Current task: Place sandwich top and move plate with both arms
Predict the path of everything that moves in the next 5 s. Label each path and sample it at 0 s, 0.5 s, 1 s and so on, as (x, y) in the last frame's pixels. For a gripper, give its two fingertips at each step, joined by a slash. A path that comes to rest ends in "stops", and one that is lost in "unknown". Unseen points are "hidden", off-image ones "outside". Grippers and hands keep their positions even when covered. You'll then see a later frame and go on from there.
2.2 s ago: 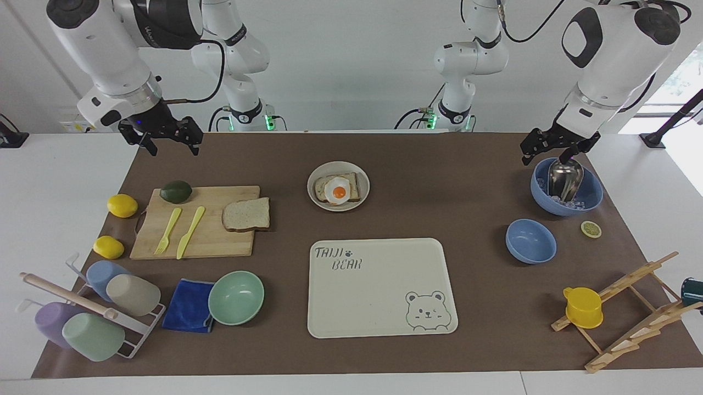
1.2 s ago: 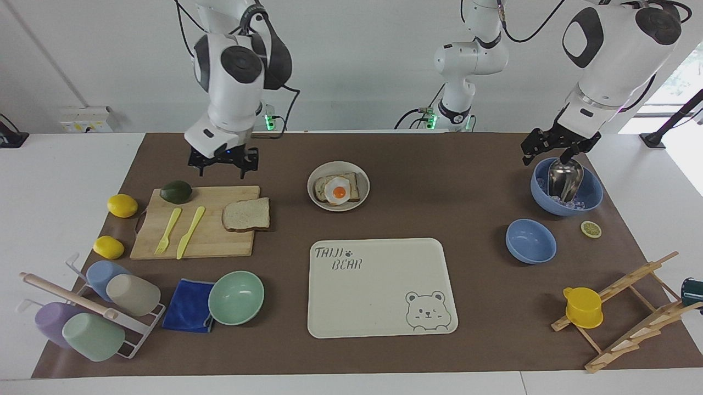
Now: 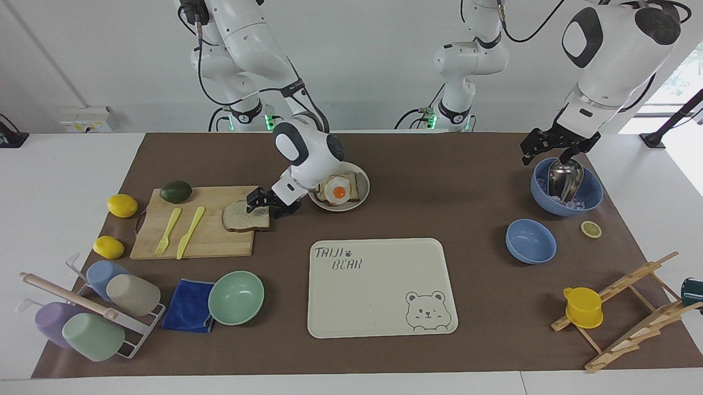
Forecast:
plain bread slice: (246, 214) (245, 214) (244, 210) (264, 187) (299, 157) (321, 175) (329, 180) (332, 182) stops
robot's left gripper: (528, 162)/(562, 161) (527, 162)/(562, 161) (528, 162)/(563, 161) (529, 162)/(563, 161) (529, 162)/(563, 161) (528, 162)/(563, 161) (529, 162)/(563, 161) (529, 162)/(564, 161) (530, 162)/(564, 161) (528, 163)/(562, 161) (508, 169)/(540, 168)
robot's right gripper: (249, 211)/(274, 216) (251, 212)/(266, 215) (250, 210)/(254, 211) (270, 159)/(273, 160) (305, 150)/(308, 151) (327, 171)/(330, 171) (334, 174)/(337, 174) (337, 176)/(344, 177) (332, 173)/(356, 175) (334, 173)/(363, 174) (271, 163)/(305, 164)

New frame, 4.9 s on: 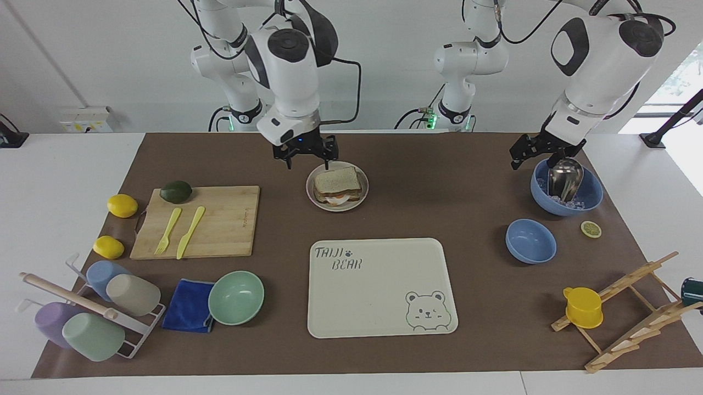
robot's left gripper: (516, 167)/(549, 165) (466, 175)/(498, 175) (417, 184)/(446, 185) (392, 185)/(421, 188) (373, 184)/(399, 188) (365, 186)/(388, 190) (359, 186)/(379, 190) (360, 187)/(376, 190) (361, 189)/(373, 191) (365, 190)/(369, 191) (365, 190)/(366, 190)
robot's right gripper: (291, 167)/(325, 168) (209, 157)/(245, 158) (177, 166)/(213, 167) (156, 171)/(191, 171) (165, 169)/(203, 169) (162, 169)/(201, 168) (161, 168)/(200, 168) (156, 167)/(195, 168) (153, 167)/(192, 169) stops

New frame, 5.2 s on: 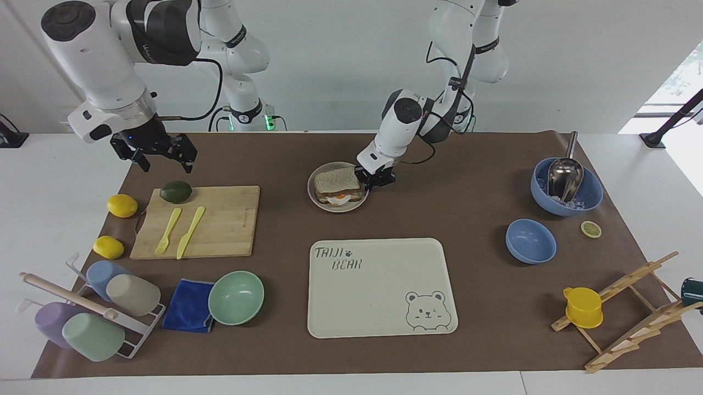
plain bread slice: (337, 183) (346, 192) (366, 209) (379, 242) (380, 266) (380, 275) stops
round beige plate: (338, 188) (348, 196) (368, 214) (381, 246) (383, 269) (383, 279) stops
bread slice with fried egg: (338, 190) (348, 200) (368, 218) (381, 250) (382, 274) (382, 283) stops
robot's left gripper: (366, 190)/(367, 191) (377, 195)/(379, 195) (401, 209)/(402, 209) (417, 240)/(418, 239) (418, 262)/(419, 262) (416, 270)/(417, 270) (412, 271)/(414, 271) (410, 270)/(434, 268) (472, 241)/(501, 237) (512, 186)/(543, 181) (509, 155)/(541, 151)

